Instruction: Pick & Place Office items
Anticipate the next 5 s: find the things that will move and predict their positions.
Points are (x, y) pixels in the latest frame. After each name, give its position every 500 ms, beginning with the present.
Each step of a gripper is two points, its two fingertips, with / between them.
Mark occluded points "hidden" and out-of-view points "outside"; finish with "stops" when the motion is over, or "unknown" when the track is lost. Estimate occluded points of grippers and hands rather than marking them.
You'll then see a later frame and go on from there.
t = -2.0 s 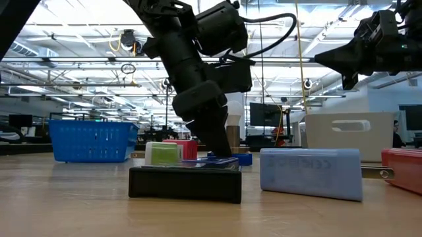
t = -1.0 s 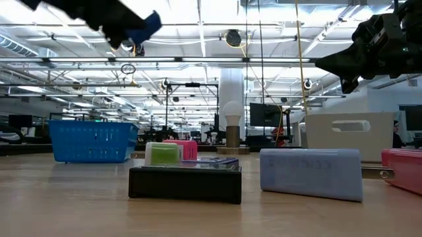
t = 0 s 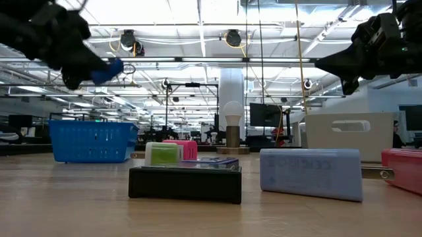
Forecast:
robot's left gripper: (112, 79)/(110, 71) (113, 126)/(112, 124) (111, 142)/(109, 143) (111, 148)/(109, 149) (126, 111)/(122, 107) (114, 34)/(114, 33) (101, 47)/(101, 47) (100, 68)/(100, 68) (101, 70)/(101, 70) (100, 75)/(100, 74) (99, 76)/(99, 75)
robot's right gripper: (321, 68)/(321, 68) (321, 69)/(321, 69) (321, 70)/(321, 70) (322, 71)/(321, 71) (322, 71)/(321, 72) (322, 73)/(322, 73) (322, 73)/(322, 73) (323, 70)/(323, 70) (319, 42)/(319, 42) (334, 23)/(331, 26) (399, 44)/(360, 87)

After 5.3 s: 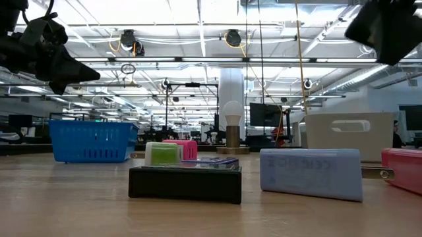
red USB wall charger: (409, 170) (409, 170) (409, 170) (408, 169) (405, 168) (404, 167) (405, 165) (407, 166) (406, 166) (399, 155) (374, 101)
robot's right gripper: outside/(387, 48) outside/(386, 103) outside/(408, 119) outside/(403, 140) outside/(401, 134) outside/(366, 85) outside/(352, 101) outside/(372, 112) outside/(361, 129) outside/(372, 146) (391, 96)/(344, 96)

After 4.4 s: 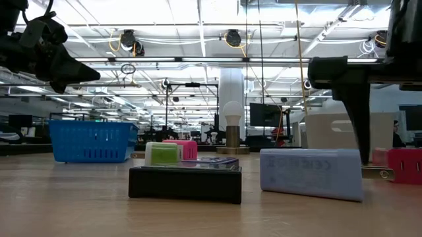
red USB wall charger: (404, 165) (379, 112) (354, 59) (334, 19) (330, 33) (327, 48) hidden hidden hidden hidden hidden
robot's right gripper: outside/(364, 143) (406, 128)/(356, 123) outside (342, 1)/(329, 17) (346, 25)/(333, 39) (326, 34)/(323, 43) (330, 88)/(331, 87) (331, 118)/(334, 114) (332, 131)/(333, 127) (335, 134)/(334, 128) (308, 77)/(309, 80)

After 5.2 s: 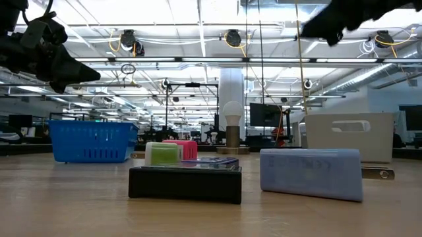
flat dark purple box: (210, 165) (210, 165) (210, 165) (210, 165) (210, 165) (210, 165) (210, 165) (210, 165) (210, 165) (213, 165) (219, 157)
robot's left gripper: (100, 76)/(99, 75) (99, 76)/(99, 75) (99, 76)/(99, 75) (99, 76)/(99, 75) (112, 76)/(112, 75) (172, 62)/(171, 61) (202, 109)/(198, 108) (225, 132)/(198, 137) (220, 155)/(186, 164) (229, 166)/(200, 171) (228, 167)/(196, 172)
robot's right gripper: (308, 23)/(305, 30) (331, 20)/(331, 21) (336, 34)/(336, 34) (334, 63)/(334, 63) (333, 59)/(333, 59) (332, 61)/(332, 61) (332, 62)/(332, 62) (335, 63)/(335, 63) (334, 65)/(334, 65) (334, 69)/(334, 69) (334, 70)/(334, 70)

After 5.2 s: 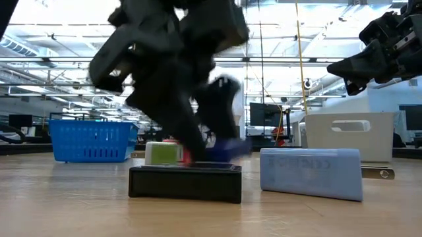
flat dark purple box: (221, 151) hidden hidden (105, 25) (91, 43) (102, 71) hidden hidden hidden hidden hidden
robot's left gripper: (235, 146)/(208, 153) outside outside (119, 33)/(104, 16) (106, 50)/(89, 34) (114, 79)/(103, 71) (116, 120)/(102, 124) (114, 142)/(97, 148) (117, 144)/(98, 152) (125, 107)/(107, 109) (117, 41)/(112, 36)

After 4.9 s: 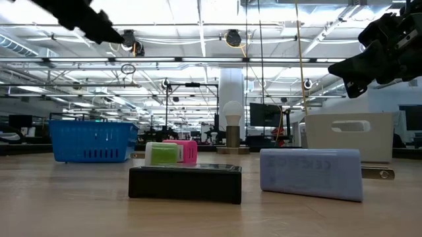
robot's left gripper: (124, 40)/(114, 33) (89, 36)/(88, 36) (91, 59)/(91, 58) (91, 67)/(91, 67) stops
robot's right gripper: (335, 71)/(335, 71) (335, 70)/(335, 70) (335, 70)/(335, 70) (334, 70)/(333, 71) (329, 50)/(329, 50) (305, 62)/(305, 62) (292, 30)/(292, 30) (291, 69)/(289, 82) (312, 52)/(303, 91) (324, 106)/(314, 114) (302, 106)/(298, 117)

